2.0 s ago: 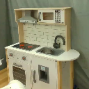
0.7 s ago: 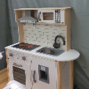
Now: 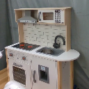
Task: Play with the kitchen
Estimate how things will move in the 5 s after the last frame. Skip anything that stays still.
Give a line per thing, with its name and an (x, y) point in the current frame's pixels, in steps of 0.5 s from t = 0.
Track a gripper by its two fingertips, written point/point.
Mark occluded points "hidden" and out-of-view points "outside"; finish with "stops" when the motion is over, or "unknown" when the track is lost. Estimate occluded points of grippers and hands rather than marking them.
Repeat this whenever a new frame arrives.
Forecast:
gripper: outside/(3, 50) outside/(2, 48) outside/(2, 44) outside/(3, 41) outside/(4, 38) outside/(6, 34) (1, 29)/(8, 31) (4, 27)/(12, 28) (7, 23)/(15, 24) (12, 21)/(20, 22) (19, 21)/(26, 21)

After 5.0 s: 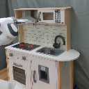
gripper: (19, 21)/(26, 21) (25, 23)/(32, 23) (30, 24)/(37, 24) (33, 23)/(40, 24) (35, 23)/(42, 23) (36, 22)/(43, 22) (37, 21)/(43, 21) (38, 19)/(42, 20) (39, 19)/(39, 19) (38, 20)/(38, 20) (37, 20)/(37, 20)

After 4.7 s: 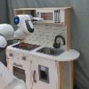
gripper: (38, 20)/(38, 20) (37, 20)/(37, 20) (37, 19)/(37, 19) (32, 18)/(40, 18) (28, 13)/(35, 14) (24, 9)/(32, 10) (19, 6)/(27, 8) (15, 5)/(23, 7) (12, 5)/(20, 8) (11, 6)/(18, 9) (10, 7)/(18, 10)

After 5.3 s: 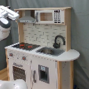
gripper: (11, 7)/(18, 12) (11, 8)/(18, 13) (11, 8)/(17, 14) (11, 8)/(17, 14) (11, 8)/(17, 14) (12, 7)/(17, 14) (13, 7)/(18, 14) (15, 7)/(20, 14) (19, 7)/(23, 15) (24, 8)/(27, 15) (29, 11)/(32, 19)

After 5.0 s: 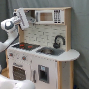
gripper: (29, 11)/(32, 19) (31, 16)/(31, 16) (37, 18)/(37, 18) (39, 18)/(39, 18) (39, 19)/(39, 19) (39, 20)/(39, 20) (39, 19)/(39, 19) (37, 17)/(37, 21) (37, 14)/(37, 23) (29, 14)/(30, 23) (25, 14)/(26, 22)

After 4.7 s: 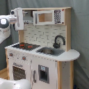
gripper: (28, 14)/(28, 23) (22, 14)/(24, 23) (17, 17)/(19, 25) (14, 21)/(17, 29) (12, 25)/(16, 33) (11, 30)/(14, 38) (9, 34)/(12, 41) (5, 38)/(8, 46) (1, 42)/(5, 50) outside/(2, 55) outside/(1, 60)

